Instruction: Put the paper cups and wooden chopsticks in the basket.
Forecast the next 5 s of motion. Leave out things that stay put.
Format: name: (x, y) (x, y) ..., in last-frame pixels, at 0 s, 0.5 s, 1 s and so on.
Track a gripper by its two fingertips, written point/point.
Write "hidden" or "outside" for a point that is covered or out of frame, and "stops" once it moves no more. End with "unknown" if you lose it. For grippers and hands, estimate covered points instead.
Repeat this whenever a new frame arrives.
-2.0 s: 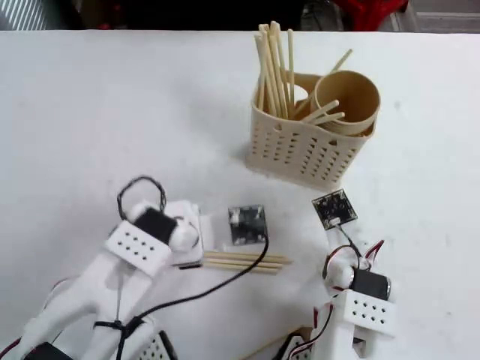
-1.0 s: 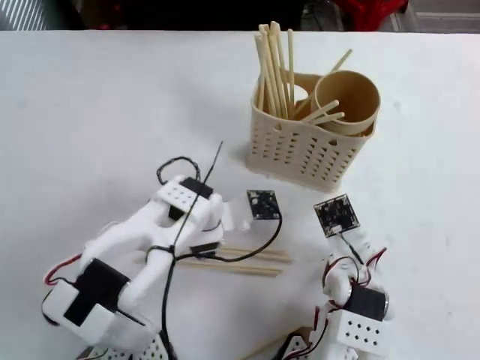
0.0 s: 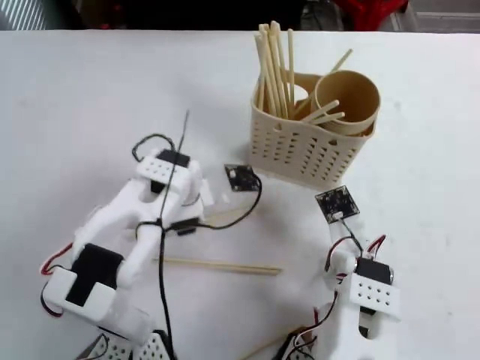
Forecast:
wooden chopstick: (198, 218) (196, 212) (194, 206) (192, 200) (225, 141) (257, 81) (269, 63) (268, 74) (267, 84) stops
left gripper: (184, 214)/(187, 232) (186, 209)/(189, 223) (188, 203)/(190, 214) (190, 198)/(191, 204) (221, 126)/(226, 130) (252, 54)/(260, 56) (264, 27)/(274, 29) (262, 31)/(275, 35) (260, 34)/(275, 40) (197, 49)/(211, 57) (185, 206)/(191, 223)

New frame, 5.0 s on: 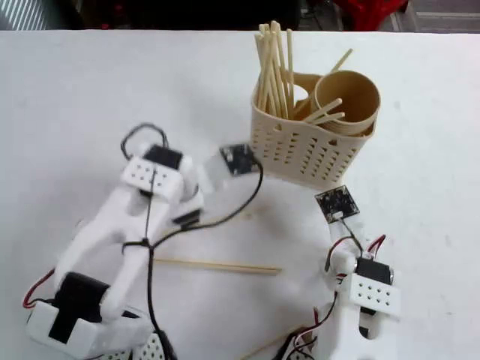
wooden chopstick: (199, 223) (199, 223) (196, 205) (191, 128) (239, 54) (276, 63) (297, 103) (299, 112) stops
left gripper: (185, 206)/(191, 223) (191, 215)/(197, 234) (192, 203)/(194, 210) (216, 106)/(221, 112) (246, 29)/(254, 32) (268, 21)/(279, 25) (237, 27)/(255, 32) (105, 72)/(121, 73) (103, 112)/(118, 111) (95, 110)/(109, 109) (74, 108)/(88, 105)
right gripper: (337, 250)/(343, 248) (337, 250)/(343, 248) (337, 250)/(343, 248) (337, 250)/(343, 248) (337, 250)/(343, 248) (337, 250)/(343, 248) (337, 250)/(343, 248) (337, 247)/(343, 245) (310, 253)/(313, 249) (262, 286)/(260, 278) (244, 307)/(242, 299)

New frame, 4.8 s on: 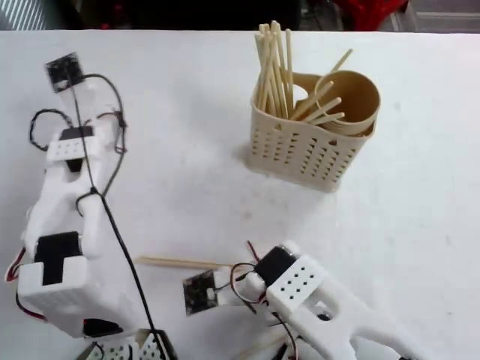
wooden chopstick: (211, 263) (211, 263) (211, 263) (211, 263) (211, 263) (211, 263) (211, 263) (211, 263) (212, 261) (216, 252) (221, 243)
wooden chopstick: (206, 265) (206, 265) (206, 265) (206, 265) (206, 265) (206, 265) (206, 265) (206, 265) (207, 264) (211, 256) (216, 249)
left gripper: (85, 110)/(99, 107) (57, 105)/(72, 101) (47, 103)/(61, 99) stops
right gripper: (247, 297)/(246, 288) (238, 323)/(235, 314) (232, 341)/(228, 333) (229, 355)/(224, 348) (229, 355)/(224, 348) (225, 326)/(221, 316) (220, 252)/(221, 235) (212, 268)/(217, 246) (211, 271)/(213, 253) (214, 259)/(217, 245) (217, 248)/(221, 237)

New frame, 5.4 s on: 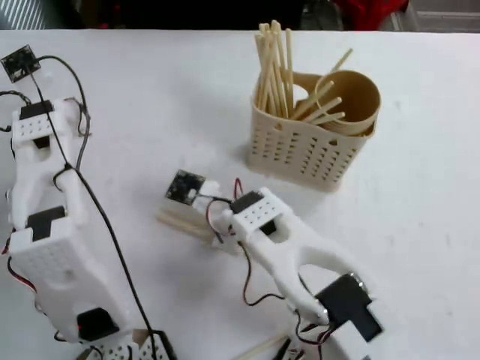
wooden chopstick: (224, 236) (240, 227) (237, 161) (280, 76) (299, 57) (301, 66) (300, 77) (300, 81) stops
wooden chopstick: (219, 243) (219, 243) (219, 243) (219, 243) (219, 243) (219, 243) (219, 243) (219, 243) (221, 239) (237, 189) (262, 109)
right gripper: (219, 239)/(224, 230) (230, 224)/(235, 218) (231, 161)/(236, 156) (275, 41)/(284, 40) (298, 23)/(307, 23) (264, 99)/(273, 94) (219, 192)/(228, 180) (200, 238)/(207, 223) (206, 238)/(211, 228) (222, 176)/(227, 171) (240, 79)/(249, 76)

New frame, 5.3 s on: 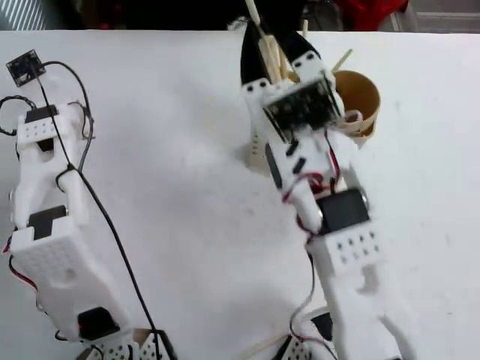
wooden chopstick: (277, 61) (293, 57) (293, 60) (293, 66) (293, 72) (293, 76) stops
left gripper: (54, 106)/(68, 101) (54, 106)/(68, 101) (54, 106)/(68, 101) (53, 100)/(67, 95) (52, 93)/(66, 89) (47, 83)/(60, 79) (41, 73)/(52, 69) (55, 97)/(65, 94) (72, 139)/(79, 138) (87, 184)/(93, 183) (96, 208)/(102, 208)
right gripper: (251, 20)/(262, 19) (286, 15)/(295, 15) (287, 19)/(297, 18) (291, 66)/(302, 65) (295, 113)/(308, 112) (300, 161)/(313, 159) (306, 207)/(315, 204) (308, 236)/(315, 232) (307, 248)/(314, 244) stops

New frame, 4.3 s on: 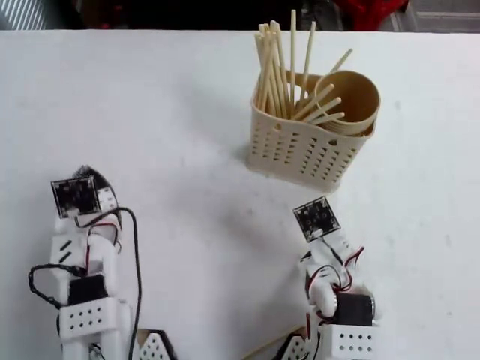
left gripper: (81, 168)/(88, 166) (96, 208)/(102, 207) stops

